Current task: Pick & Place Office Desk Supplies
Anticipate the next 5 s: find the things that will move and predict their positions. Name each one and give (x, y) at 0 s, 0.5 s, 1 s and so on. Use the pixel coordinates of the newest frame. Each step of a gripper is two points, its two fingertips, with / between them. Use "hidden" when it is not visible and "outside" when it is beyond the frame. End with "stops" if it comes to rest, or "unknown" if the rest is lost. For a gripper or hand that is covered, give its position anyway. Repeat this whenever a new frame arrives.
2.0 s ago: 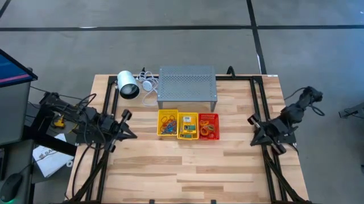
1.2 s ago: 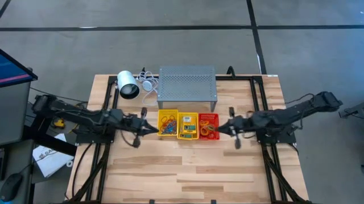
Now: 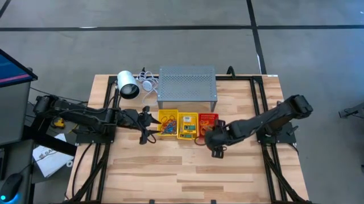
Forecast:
red basket with tape rolls: (209, 126) (209, 126) (209, 126) (210, 125) (211, 125) (212, 127) (214, 129) (216, 122) (217, 113) (213, 97) (208, 85)
robot's right gripper: (210, 144)/(211, 134) (213, 143)/(214, 135) (215, 142)/(216, 135) (215, 140)/(215, 137) (215, 139)/(215, 138) (218, 141)/(218, 141) (221, 142)/(221, 142) (225, 139)/(225, 139) (224, 128)/(224, 128) (220, 110)/(220, 110) (215, 98)/(215, 98)

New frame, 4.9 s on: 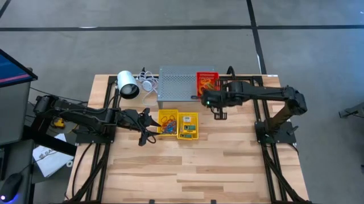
robot's left gripper: (161, 127)/(160, 134) (161, 127)/(160, 134) (161, 127)/(160, 134) (161, 127)/(160, 134) (161, 127)/(160, 134) (161, 127)/(160, 134) (161, 127)/(160, 134) (161, 127)/(160, 134) (161, 128)/(160, 135) (163, 134)/(162, 141) (161, 134)/(160, 142)
robot's right gripper: (216, 99)/(216, 99) (216, 93)/(216, 93) (216, 95)/(216, 95) (216, 95)/(216, 94) (216, 95)/(216, 94) (215, 97)/(215, 93) (215, 96)/(215, 88) (215, 95)/(216, 87) (213, 113)/(214, 103) (207, 138)/(205, 127) (201, 142)/(201, 132)

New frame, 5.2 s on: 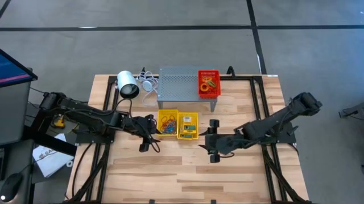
yellow basket with small boxes: (188, 126) (188, 126) (188, 126) (188, 126) (188, 126) (189, 127) (189, 129) (187, 130) (186, 122) (186, 107) (185, 93)
robot's right gripper: (199, 144)/(199, 135) (196, 149)/(195, 140) (196, 146)/(196, 138) (195, 144)/(195, 136) (194, 145)/(194, 137) (194, 143)/(194, 140) (195, 141)/(195, 141) (192, 140)/(192, 140) (193, 138)/(193, 138) (191, 124)/(191, 124) (191, 107)/(191, 107)

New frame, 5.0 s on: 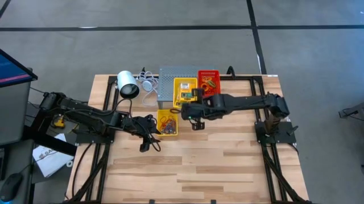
yellow basket with small boxes: (185, 93) (185, 84) stops
robot's right gripper: (191, 107)/(191, 107) (191, 95)/(191, 95) (191, 94)/(191, 93) (190, 96)/(190, 96) (191, 97)/(191, 96) (192, 100)/(192, 96) (193, 99)/(194, 90) (189, 101)/(189, 92) (196, 118)/(195, 107) (205, 133)/(203, 122) (208, 146)/(206, 136)

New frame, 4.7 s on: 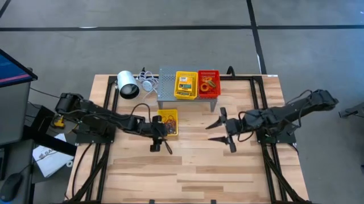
yellow basket with rubber bands: (167, 122) (167, 122) (167, 122) (167, 123) (167, 126) (163, 126) (164, 121) (162, 111) (161, 100) (160, 91) (162, 84)
robot's left gripper: (167, 133)/(166, 139) (163, 131)/(163, 138) (164, 133)/(164, 138) (164, 135)/(164, 137) (162, 135)/(162, 135) (158, 137)/(158, 137) (159, 134)/(159, 134) (158, 126)/(158, 126) (158, 115)/(158, 115) (157, 104)/(157, 104) (158, 97)/(158, 97)
robot's right gripper: (208, 139)/(206, 129) (209, 147)/(206, 137) stops

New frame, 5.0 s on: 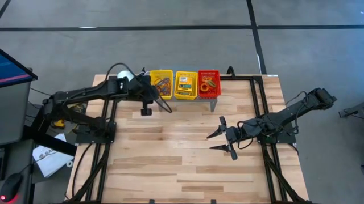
robot's left gripper: (158, 97)/(158, 97) (162, 97)/(162, 98) (162, 97)/(162, 97) (162, 96)/(162, 98) (163, 93)/(164, 99) (159, 88)/(160, 95) (149, 107)/(148, 108) (139, 119)/(139, 119) (142, 127)/(142, 127) (145, 121)/(145, 121) (146, 122)/(146, 122)
robot's right gripper: (209, 148)/(207, 139) (210, 148)/(207, 139) (210, 148)/(207, 139) (210, 148)/(207, 139) (210, 148)/(207, 139) (209, 145)/(207, 136) (227, 130)/(227, 129) (243, 130)/(243, 130) (246, 139)/(246, 139) (237, 132)/(237, 132) (233, 126)/(233, 126)

